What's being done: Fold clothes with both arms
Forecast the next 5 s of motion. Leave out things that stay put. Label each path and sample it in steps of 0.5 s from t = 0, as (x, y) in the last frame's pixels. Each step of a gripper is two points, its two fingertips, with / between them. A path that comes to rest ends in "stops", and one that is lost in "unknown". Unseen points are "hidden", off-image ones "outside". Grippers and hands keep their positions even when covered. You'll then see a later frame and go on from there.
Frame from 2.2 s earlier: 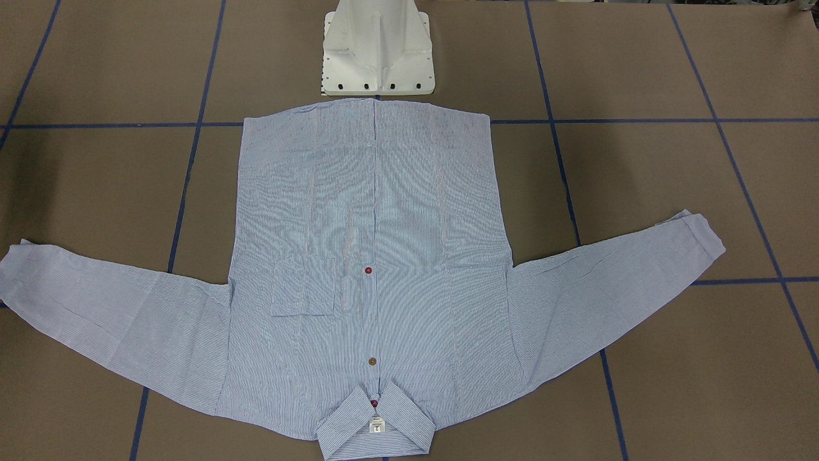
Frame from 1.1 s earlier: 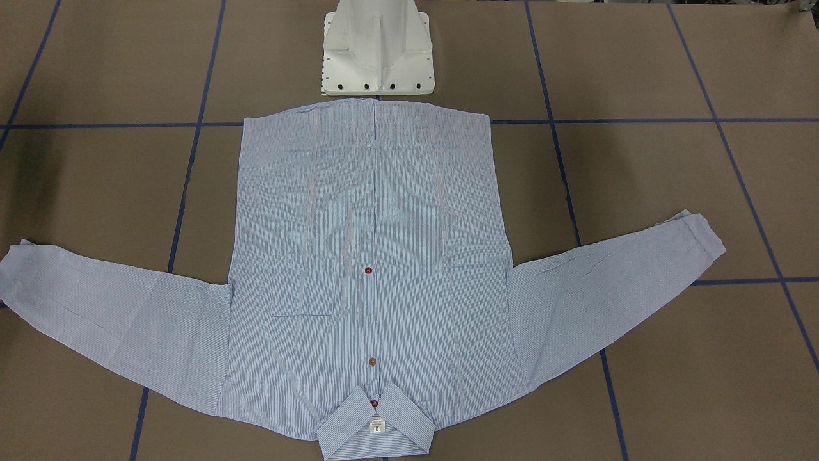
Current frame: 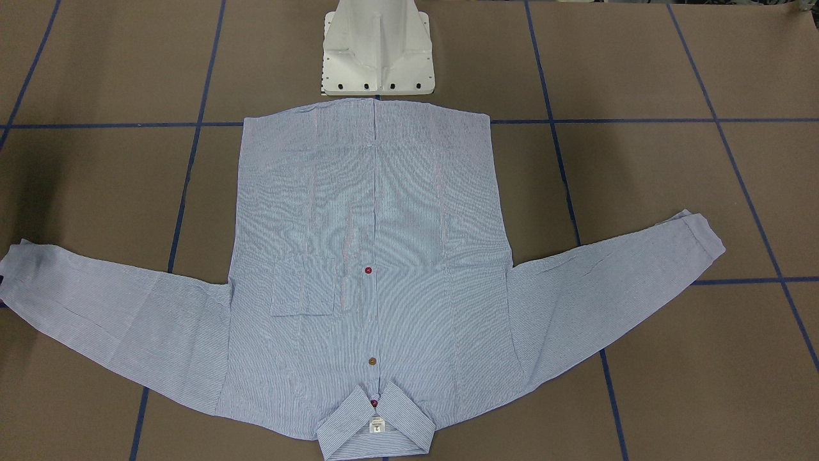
robot's right gripper: (1, 282)/outside (5, 284)/outside (5, 285)/outside (6, 292)/outside (6, 291)/outside (4, 287)/outside (5, 289)/outside (7, 289)/outside (6, 288)/outside outside (3, 291)/(1, 291)

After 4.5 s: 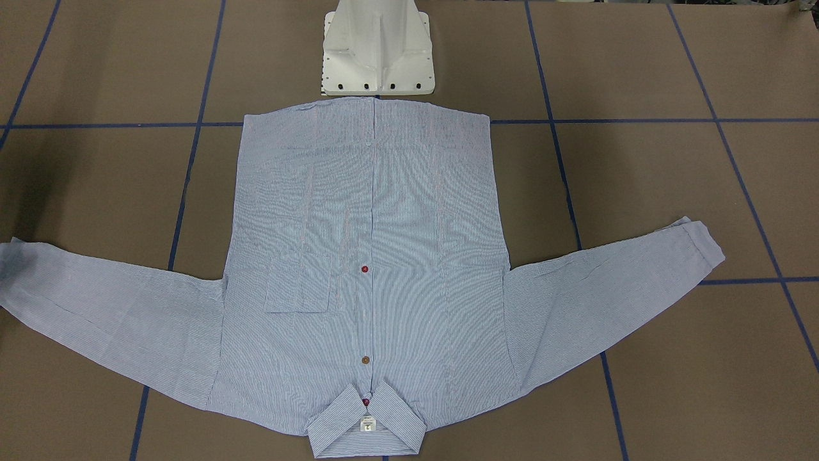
light blue striped shirt: (363, 279) (369, 279) (376, 279) (389, 279) (401, 279) (404, 279) stops
robot's left gripper: outside outside outside outside outside outside outside outside outside outside/(813, 201) (791, 253)/(749, 243)
robot's right gripper: outside (5, 291)/(3, 291) (58, 298)/(56, 297) (195, 304)/(193, 304) (315, 306)/(313, 306) (405, 291)/(403, 291) (436, 286)/(433, 286) (451, 292)/(449, 292) (462, 298)/(438, 294) (466, 302)/(414, 292) (400, 298)/(350, 287)

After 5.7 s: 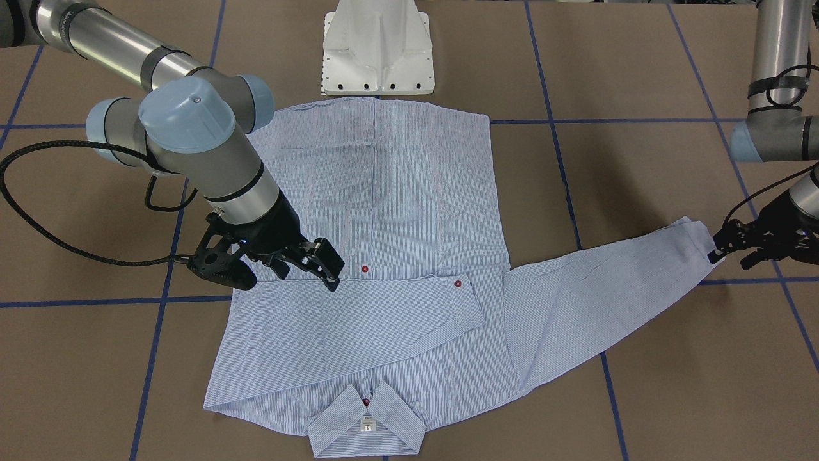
light blue striped shirt: (408, 279) (408, 279) (408, 279) (408, 279) (408, 279) (407, 279) (406, 278) (396, 276) (385, 275) (375, 273) (371, 273)
robot's left gripper: (742, 267)/(709, 260) (736, 264)/(712, 260) (734, 260)/(711, 255) (726, 256)/(703, 252) (722, 254)/(706, 251) (713, 251)/(713, 251) (693, 229)/(693, 229) (659, 238)/(658, 238) (550, 264)/(549, 264) (405, 266)/(404, 266) (312, 263)/(312, 263)
robot's right gripper: (334, 287)/(289, 276) (333, 288)/(287, 277) (332, 288)/(286, 277) (330, 289)/(284, 278) (330, 289)/(284, 277) (329, 286)/(283, 275) (304, 277)/(259, 266) (197, 284)/(151, 277) (76, 295)/(24, 293) (25, 296)/outside (16, 294)/outside

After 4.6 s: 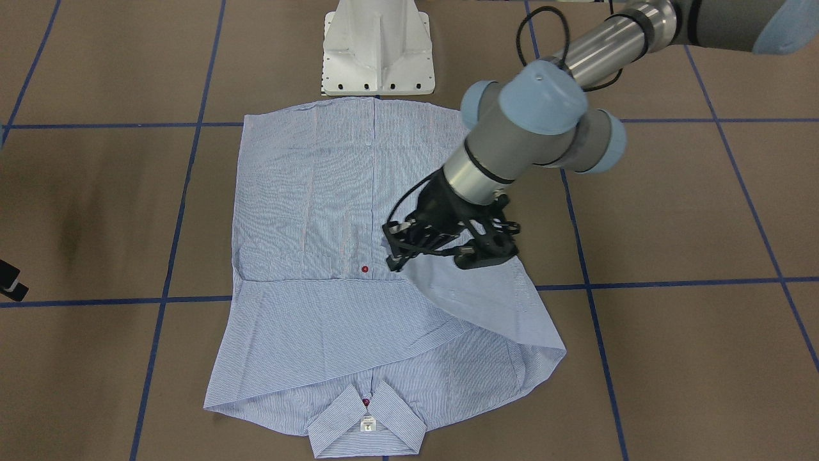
robot's left gripper: (390, 266)/(390, 267) (309, 262)/(309, 262) (295, 255)/(295, 255) (280, 262)/(280, 262) (278, 268)/(278, 268) (275, 269)/(272, 270) (283, 273)/(248, 277) (319, 249)/(273, 250) (401, 224)/(362, 216) (429, 213)/(390, 200) (434, 200)/(396, 184)
robot's right gripper: (23, 296)/outside (16, 294)/outside (15, 293)/outside (14, 293)/outside (13, 292)/outside (13, 293)/outside (23, 274)/outside (119, 238)/(82, 233) (211, 187)/(183, 176) (243, 134)/(222, 121) (252, 117)/(233, 106)

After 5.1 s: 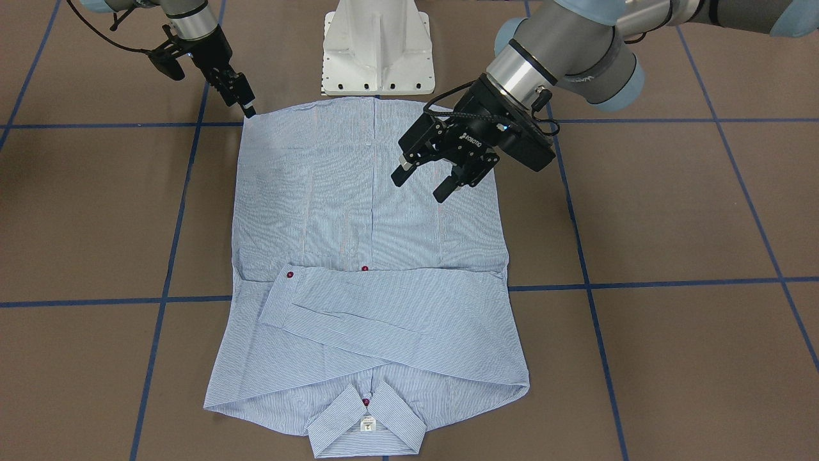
robot's left gripper: (435, 200)/(397, 184) (444, 197)/(407, 181) (448, 196)/(411, 180) (448, 193)/(411, 176) (449, 191)/(412, 174) (452, 189)/(415, 172) (490, 170)/(456, 152) (520, 135)/(491, 126) (510, 119)/(484, 118) (505, 115)/(481, 118) (498, 115)/(475, 118)
robot's right gripper: (252, 116)/(234, 105) (256, 118)/(238, 107) (261, 122)/(244, 112) (258, 124)/(243, 114) (256, 124)/(245, 117) (250, 121)/(249, 121) (250, 117)/(250, 117) stops

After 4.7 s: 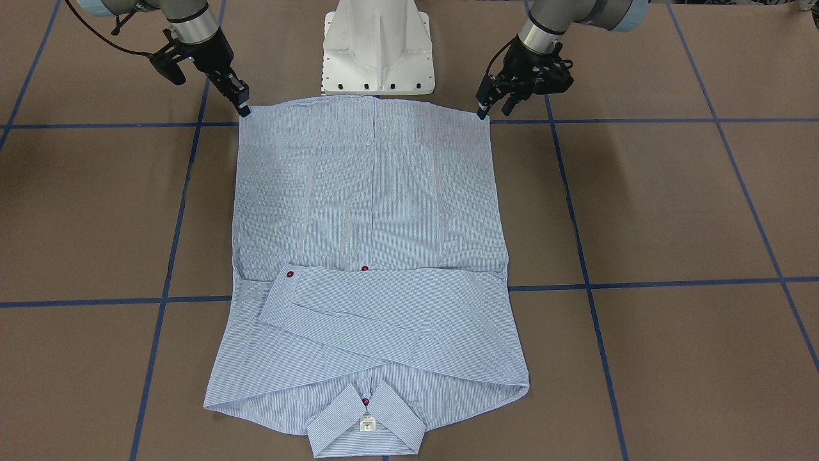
light blue striped shirt: (369, 271) (369, 271) (369, 271) (368, 271) (368, 271) (367, 271) (371, 261) (375, 247) (379, 238) (380, 245) (380, 265)
robot's left gripper: (503, 115)/(479, 118) (495, 115)/(473, 118) (487, 115)/(469, 118) (487, 116)/(471, 119) (486, 117)/(476, 119) (479, 116)/(479, 116) (479, 108)/(478, 108) (482, 77)/(482, 77) (481, 53)/(481, 53) (492, 84)/(491, 84) (510, 131)/(510, 131)
robot's right gripper: (247, 115)/(247, 115) (247, 115)/(247, 115) (247, 115)/(247, 115) (247, 115)/(246, 115) (246, 115)/(246, 115) (244, 116)/(244, 115) (245, 114)/(244, 114) (238, 106)/(237, 106) (227, 114)/(226, 113) (247, 126)/(246, 126) (231, 155)/(231, 154)

